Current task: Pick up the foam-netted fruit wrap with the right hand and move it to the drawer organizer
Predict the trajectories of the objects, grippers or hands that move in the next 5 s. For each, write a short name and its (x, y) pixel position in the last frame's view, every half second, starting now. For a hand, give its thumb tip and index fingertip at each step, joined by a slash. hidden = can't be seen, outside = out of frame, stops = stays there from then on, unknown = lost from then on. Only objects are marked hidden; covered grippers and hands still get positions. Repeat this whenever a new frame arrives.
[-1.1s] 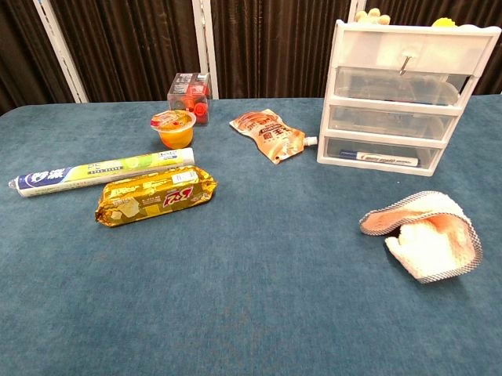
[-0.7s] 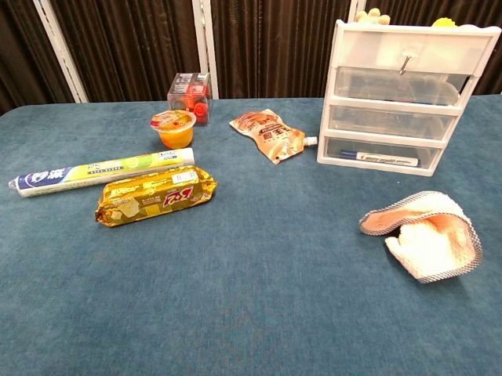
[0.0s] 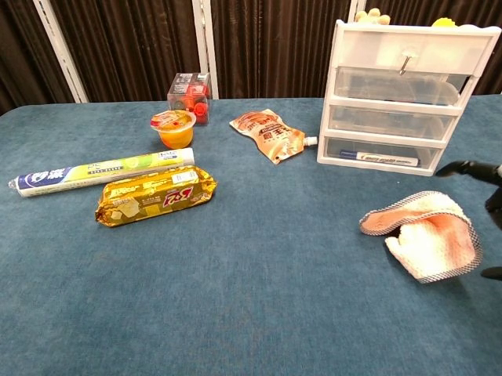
pink cloth with checkered trim: (428, 234) (427, 236) (419, 240) (414, 208) (418, 99) (444, 24) (464, 12) (451, 12) (448, 8) (447, 6) (442, 11)
black and white robot hand: (482, 273)/(437, 173) (445, 267)/(415, 188) (427, 254)/(420, 220) (423, 215)/(420, 186) (439, 106)/(442, 67) (470, 23)/(474, 0) (491, 14)/(494, 0) (475, 10)/(479, 0) (472, 5)/(475, 0) (470, 2)/(474, 0) (464, 6)/(468, 0)

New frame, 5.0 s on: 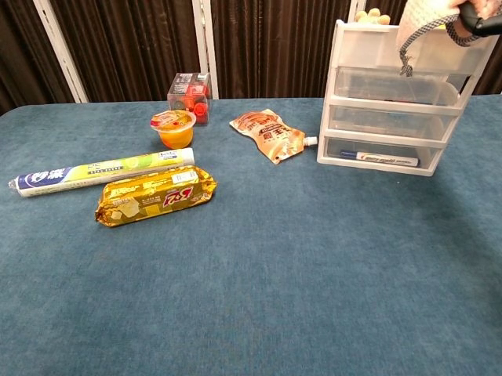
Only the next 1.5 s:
pink cloth with checkered trim: (442, 11) (433, 14) (422, 29) (409, 66)
black and white robot hand: (464, 6)/(468, 0) (452, 13)/(457, 0) (435, 34)/(444, 7) (414, 84)/(432, 34)

